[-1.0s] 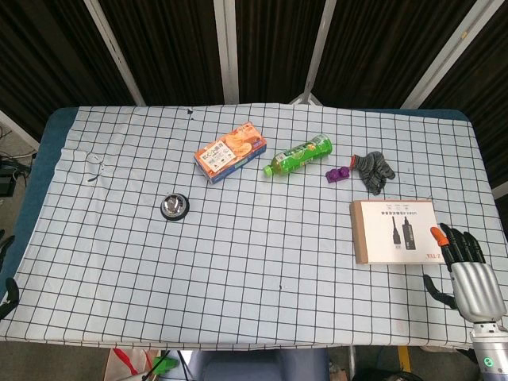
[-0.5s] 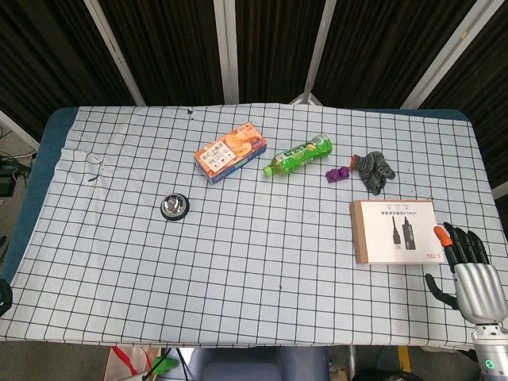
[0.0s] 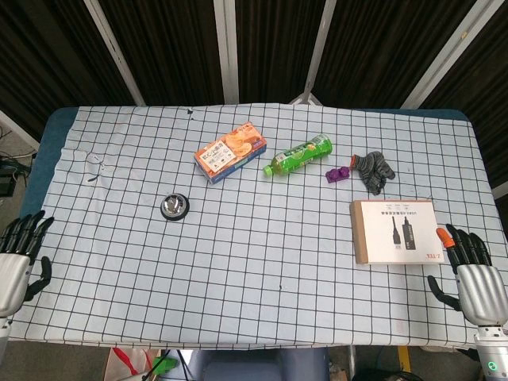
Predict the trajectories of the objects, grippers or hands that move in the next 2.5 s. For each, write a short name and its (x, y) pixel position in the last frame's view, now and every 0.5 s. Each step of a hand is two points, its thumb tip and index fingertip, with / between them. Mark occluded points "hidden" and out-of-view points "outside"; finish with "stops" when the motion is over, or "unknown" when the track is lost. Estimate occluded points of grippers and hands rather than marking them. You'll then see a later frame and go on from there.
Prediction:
left hand: (45, 259)/(52, 219) (125, 210)/(136, 179) (167, 210)/(178, 183) (185, 216)/(197, 191) (172, 213)/(186, 181) (69, 257)/(77, 219)

